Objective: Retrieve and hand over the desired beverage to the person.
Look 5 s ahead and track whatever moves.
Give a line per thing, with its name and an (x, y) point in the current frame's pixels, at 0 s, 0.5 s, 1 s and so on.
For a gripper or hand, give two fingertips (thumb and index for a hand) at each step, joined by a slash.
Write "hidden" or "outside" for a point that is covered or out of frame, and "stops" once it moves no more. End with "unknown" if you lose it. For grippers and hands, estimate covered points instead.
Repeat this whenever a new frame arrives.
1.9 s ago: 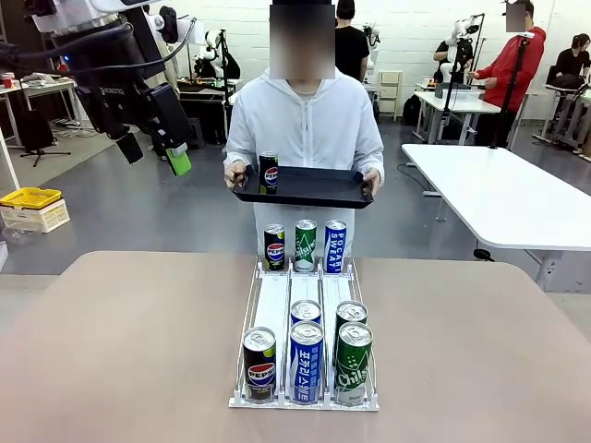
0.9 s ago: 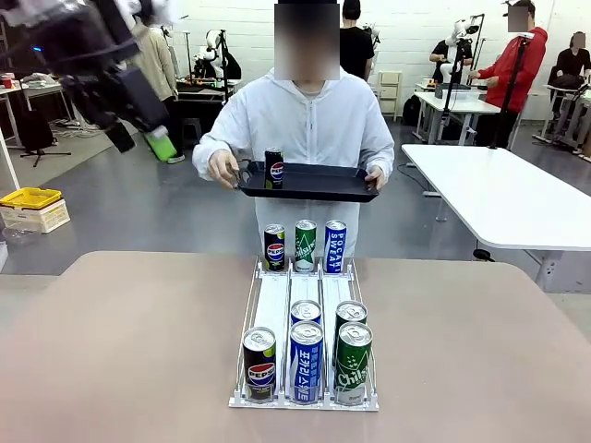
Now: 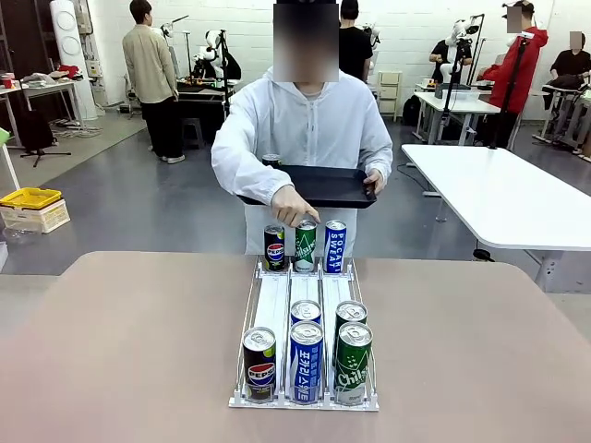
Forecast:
green Chilsung cider can: (305, 246) (304, 244) (304, 194) (305, 162) (306, 164) (306, 192) (307, 230) (305, 246) stops
hand on the left: (304, 219)/(319, 221) (302, 218)/(317, 221) (301, 166)/(316, 167) (301, 133)/(317, 133) (302, 134)/(319, 134) (303, 164)/(318, 164) (305, 205)/(318, 206) (302, 222)/(316, 224) (273, 203)/(278, 209) (244, 183)/(240, 194) (239, 179)/(233, 192)
robot's right gripper: outside outside outside outside outside outside outside outside outside outside (479, 228)/(433, 212)

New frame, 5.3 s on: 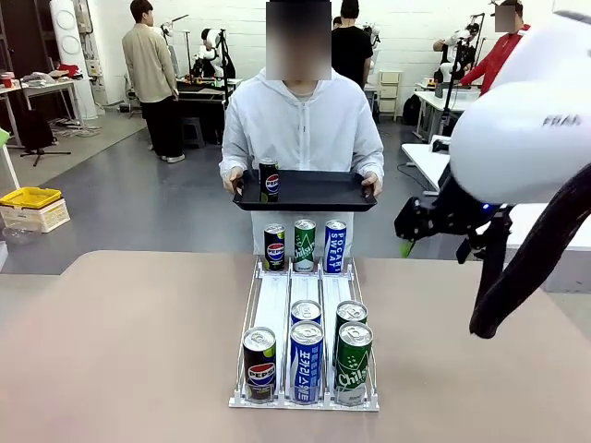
robot's right gripper: (460, 259)/(407, 251) (457, 266)/(404, 258) (455, 267)/(403, 259) (445, 274)/(392, 267) (411, 307)/(355, 304) (390, 321)/(337, 325) (388, 319)/(335, 322) (388, 321)/(335, 323) (385, 331)/(331, 329) (388, 337)/(334, 335) (389, 347)/(334, 344)

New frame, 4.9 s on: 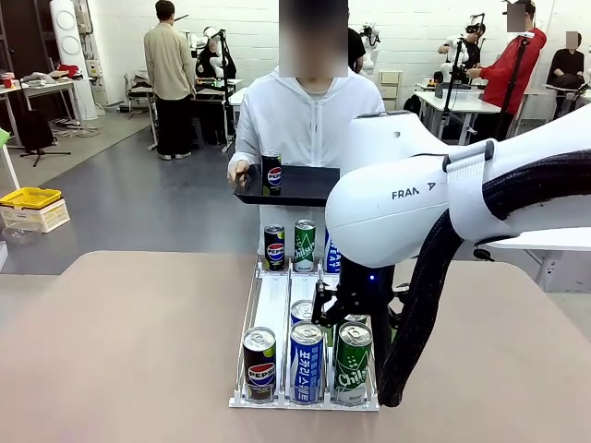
black serving tray: (307, 186) (307, 186) (308, 185) (308, 185) (308, 185) (308, 185) (308, 184) (309, 183) (309, 180) (305, 178) (296, 194)
black Pepsi can: (272, 174) (272, 173) (272, 173) (272, 173) (272, 173) (272, 173) (272, 172) (272, 171) (271, 167) (264, 162) (249, 178)
green Chilsung cider can: (353, 364) (353, 364) (353, 364) (353, 364) (354, 363) (356, 363) (358, 303) (354, 240) (325, 181) (304, 179) (306, 181)
green Chilsung cider can: (350, 339) (350, 339) (350, 339) (350, 339) (350, 339) (350, 339) (351, 353) (352, 364) stops
hand on the left: (246, 171)/(239, 185) (246, 170)/(239, 184) (247, 170)/(240, 184) (247, 170)/(240, 184) (246, 170)/(240, 184) (246, 170)/(239, 184) (246, 169)/(240, 183) (247, 167)/(240, 181) (247, 162)/(241, 176) (239, 158)/(233, 175) (220, 172)/(214, 192)
hand on the right: outside outside outside outside outside outside outside outside (375, 169)/(385, 185) (374, 165)/(379, 184) (374, 181)/(380, 201)
robot's right gripper: (389, 345)/(334, 343) (391, 346)/(336, 343) (392, 346)/(338, 342) (389, 347)/(339, 344) (376, 347)/(344, 347) (376, 348)/(343, 347) (382, 323)/(345, 319) (388, 223)/(344, 215) (351, 162)/(311, 156) (328, 161)/(290, 158) (330, 161)/(291, 158)

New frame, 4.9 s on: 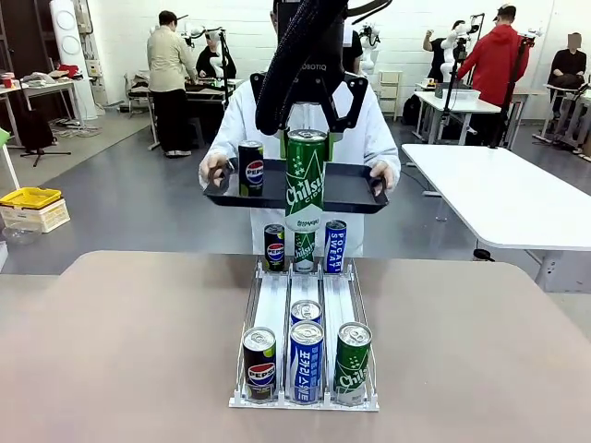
black serving tray: (296, 186) (296, 226) (295, 232) (294, 231) (295, 231) (296, 232) (296, 232) (296, 234) (296, 235) (297, 231) (298, 225)
black Pepsi can: (251, 169) (242, 214) (239, 220) (239, 219) (240, 218) (242, 219) (241, 219) (242, 223) (242, 225) (243, 221) (245, 215)
green Chilsung cider can: (306, 181) (306, 181) (306, 181) (306, 181) (315, 178) (335, 181) (340, 195) (339, 206) (338, 211) (338, 207) (339, 201)
hand on the left: (223, 165)/(217, 184) (206, 200)/(204, 226) (203, 205)/(200, 232) (204, 203)/(201, 231) (205, 202)/(202, 230) (206, 203)/(203, 231) (206, 203)/(203, 231) (206, 205)/(204, 235) (207, 206)/(204, 236) (209, 204)/(206, 233) (212, 198)/(210, 227)
hand on the right: (372, 174)/(378, 193) (382, 212)/(390, 234) (381, 219)/(389, 241) (382, 218)/(389, 240) (384, 219)/(390, 241) (386, 218)/(392, 241) (386, 216)/(392, 240) (387, 218)/(391, 243) (387, 218)/(391, 244) (387, 213)/(390, 239) (387, 205)/(390, 233)
robot's right gripper: (330, 161)/(291, 158) (330, 161)/(291, 158) (330, 161)/(291, 158) (330, 161)/(291, 158) (337, 159)/(300, 156) (357, 163)/(325, 159) (360, 182)/(332, 180) (356, 191)/(328, 188) (362, 194)/(322, 192) (363, 190)/(318, 188) (361, 189)/(315, 187)

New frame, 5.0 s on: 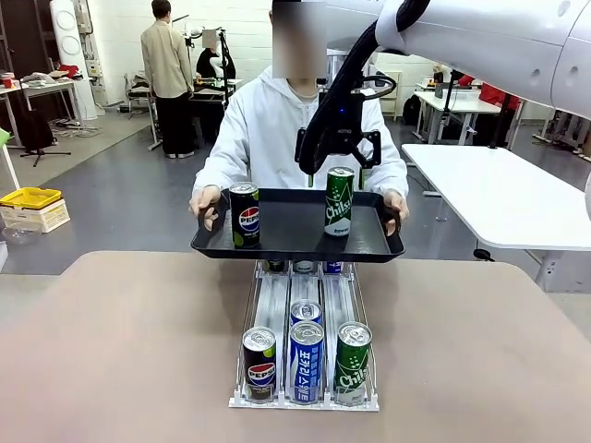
black serving tray: (298, 225) (302, 196) (316, 180) (348, 170) (403, 163) (445, 167) (477, 177) (501, 186) (513, 194) stops
black Pepsi can: (245, 215) (253, 184) (280, 167) (331, 159) (409, 157) (466, 163) (503, 173) (527, 183) (542, 193) stops
green Chilsung cider can: (339, 201) (339, 174) (353, 159) (380, 148) (424, 139) (453, 144) (476, 153) (491, 162) (504, 172) (506, 176) (506, 177)
hand on the left: (212, 198)/(210, 227) (222, 175)/(218, 198) (243, 167)/(242, 183) (288, 164)/(290, 177) (365, 166)/(369, 180) (423, 174)/(427, 185) (472, 186)/(475, 195) (519, 202)/(517, 211) (539, 214)/(544, 222) (542, 217)/(548, 225) (541, 217)/(547, 227)
hand on the right: (387, 205)/(390, 233) (381, 179)/(385, 203) (378, 160)/(386, 178) (387, 147)/(397, 158) (407, 138)/(418, 144) (411, 138)/(422, 143) (430, 148)/(441, 153) (460, 161)/(469, 167) (477, 170)/(484, 176) stops
robot's right gripper: (361, 189)/(315, 187) (363, 167)/(307, 167) (446, 183)/(376, 187) (498, 235)/(427, 241) (493, 235)/(423, 243) (494, 235)/(423, 243) (493, 234)/(423, 242) (508, 198)/(445, 205) outside outside outside

